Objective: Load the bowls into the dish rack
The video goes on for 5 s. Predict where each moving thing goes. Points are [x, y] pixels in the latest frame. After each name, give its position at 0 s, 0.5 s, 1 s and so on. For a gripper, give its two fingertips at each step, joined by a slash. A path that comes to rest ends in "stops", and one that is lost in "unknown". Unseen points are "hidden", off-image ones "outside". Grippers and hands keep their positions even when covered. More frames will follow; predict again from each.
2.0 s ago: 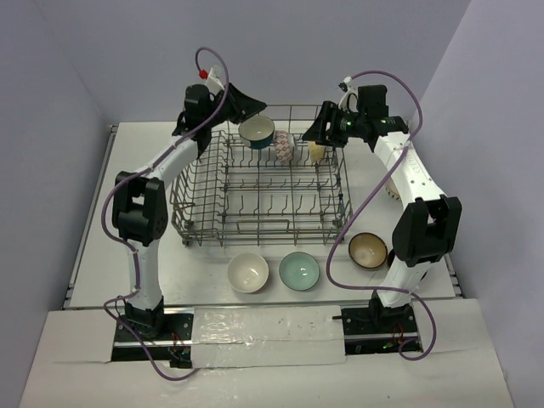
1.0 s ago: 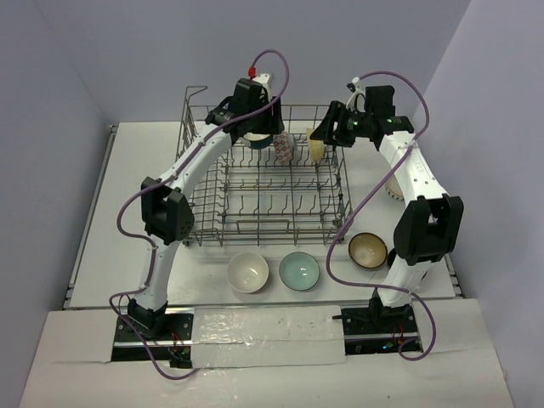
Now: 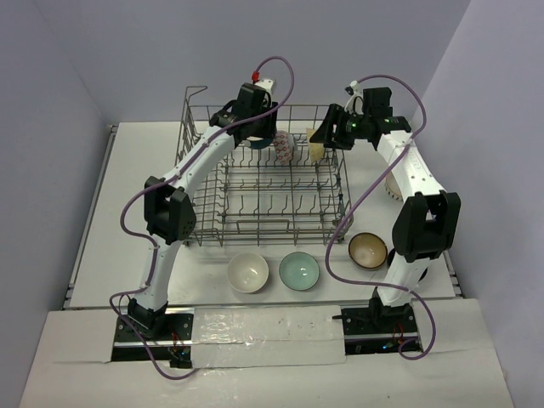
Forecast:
robot's left gripper: [265, 129]/[276, 131] [266, 133]/[275, 135] [269, 134]/[278, 135] [270, 134]/[278, 136] [271, 133]/[278, 134] [269, 131]/[276, 133] [273, 131]/[275, 132] [274, 133]/[275, 134] [268, 133]/[268, 133] [258, 126]/[258, 125] [265, 126]/[265, 126]

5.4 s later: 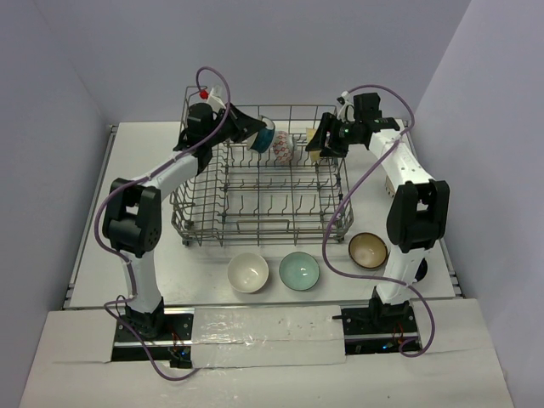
teal and white bowl: [261, 134] [261, 134] [261, 133] [262, 134] [262, 136] [262, 136] [261, 135] [260, 135] [258, 136] [254, 133] [250, 130]
robot's left gripper: [265, 124]/[265, 123] [265, 124]/[265, 123] [261, 123]/[261, 123] [260, 125]/[260, 124] [257, 124]/[257, 124] [257, 124]/[257, 124] [256, 125]/[256, 124] [252, 127]/[252, 126] [252, 126]/[252, 125] [254, 119]/[255, 118] [257, 116]/[257, 115]

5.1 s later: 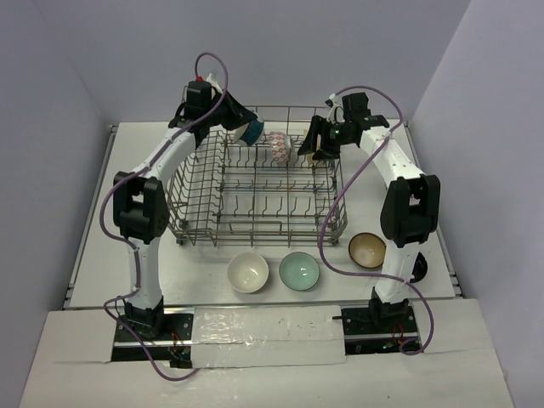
teal and white bowl: [249, 129] [246, 131] [243, 133] [252, 134] [262, 138] [262, 137] [259, 135] stops

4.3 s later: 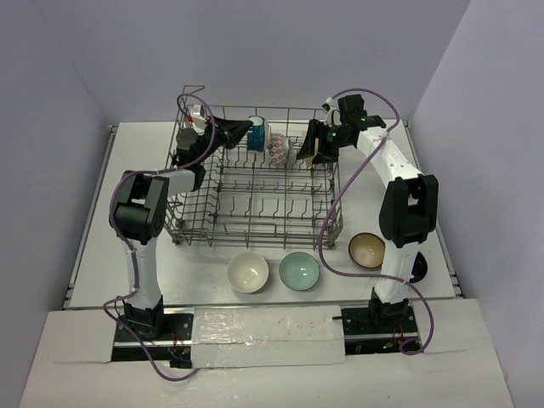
wire dish rack: [253, 175] [253, 175] [253, 175] [253, 175] [252, 175] [252, 175] [252, 175] [253, 175] [256, 175] [261, 176] [265, 176]
robot's left gripper: [252, 122]/[252, 122] [252, 121]/[251, 120] [253, 129]/[251, 111] [252, 125]/[252, 107] [249, 83]/[257, 70] [205, 104]/[230, 100] [171, 135]/[202, 130] [166, 156]/[187, 154] [174, 157]/[185, 156] [183, 164]/[195, 164] [183, 164]/[201, 164]
robot's right gripper: [296, 157]/[311, 162] [296, 158]/[311, 162] [296, 158]/[311, 162] [296, 158]/[312, 162] [298, 155]/[311, 158] [274, 100]/[285, 98] [239, 140]/[255, 130] [242, 150]/[257, 139] [243, 149]/[259, 138] [242, 151]/[258, 140] [252, 144]/[265, 135]

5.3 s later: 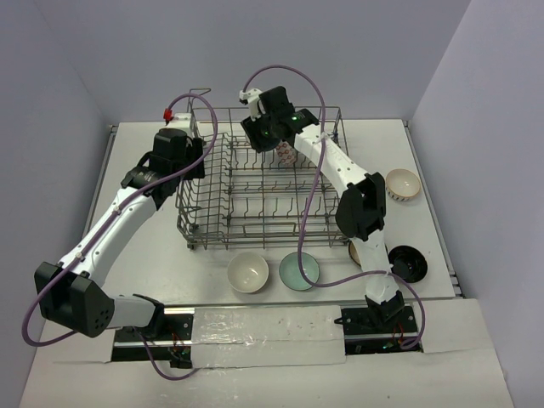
teal and white bowl: [264, 133] [264, 133] [264, 133] [265, 133] [259, 134] [240, 140] [219, 148] [211, 151] [210, 155] [210, 157] [209, 159]
robot's left gripper: [183, 165]/[202, 164] [183, 166]/[204, 165] [184, 166]/[205, 166] [184, 166]/[206, 166] [184, 167]/[207, 166] [184, 167]/[209, 166] [185, 168]/[215, 167] stops
robot's right gripper: [252, 146]/[264, 138] [252, 148]/[264, 139] [257, 146]/[260, 144] [259, 143]/[260, 142] [256, 137]/[257, 136] [226, 137]/[227, 137] [207, 139]/[208, 139] [203, 141]/[204, 141] [204, 144]/[204, 144] [210, 150]/[210, 151] [221, 146]/[223, 148]

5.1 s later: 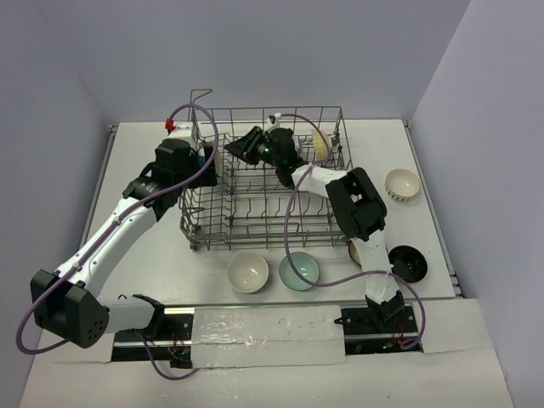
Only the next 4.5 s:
robot's left gripper: [183, 173]/[214, 172] [184, 175]/[214, 173] [188, 176]/[199, 175] [190, 175]/[190, 175] [190, 176]/[190, 176] [189, 176]/[189, 176] [185, 176]/[186, 176] stops
robot's right gripper: [226, 145]/[230, 149] [230, 145]/[235, 148] [209, 134]/[213, 136] [206, 145]/[211, 147] [204, 150]/[208, 152] [205, 153]/[205, 153] [218, 154]/[218, 154] [234, 163]/[234, 163] [235, 166]/[235, 166] [218, 173]/[218, 173]

